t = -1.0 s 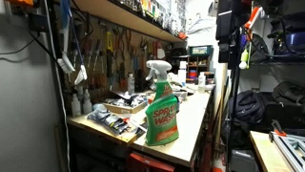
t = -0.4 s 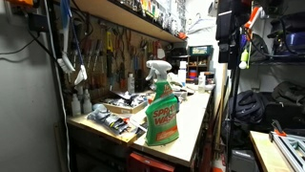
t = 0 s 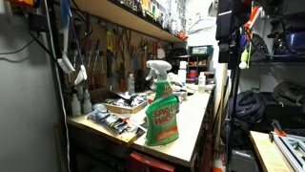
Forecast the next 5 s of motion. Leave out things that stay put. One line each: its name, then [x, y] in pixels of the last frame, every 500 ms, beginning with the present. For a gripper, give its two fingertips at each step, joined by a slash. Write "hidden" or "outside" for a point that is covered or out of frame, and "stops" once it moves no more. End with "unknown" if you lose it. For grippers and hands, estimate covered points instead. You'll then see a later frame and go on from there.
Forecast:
gripper: [230, 70]/[223, 65] [215, 57]/[205, 53] [217, 49]/[205, 52] [216, 50]/[204, 53] [208, 57]/[201, 60] [202, 68]/[194, 69] [194, 70]/[185, 71] [187, 79]/[178, 80] [183, 86]/[177, 87] [183, 89]/[178, 91] [178, 88]/[177, 88]

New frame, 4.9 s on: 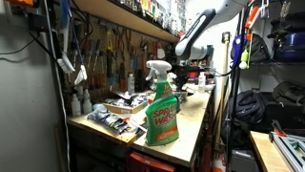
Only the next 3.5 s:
gripper: [180, 90]/[178, 91] [178, 79]/[176, 79] [174, 78]/[173, 77] [174, 84]/[173, 83] [180, 89]/[179, 89] [176, 95]/[175, 95] [177, 97]/[175, 97] [178, 93]/[171, 93]

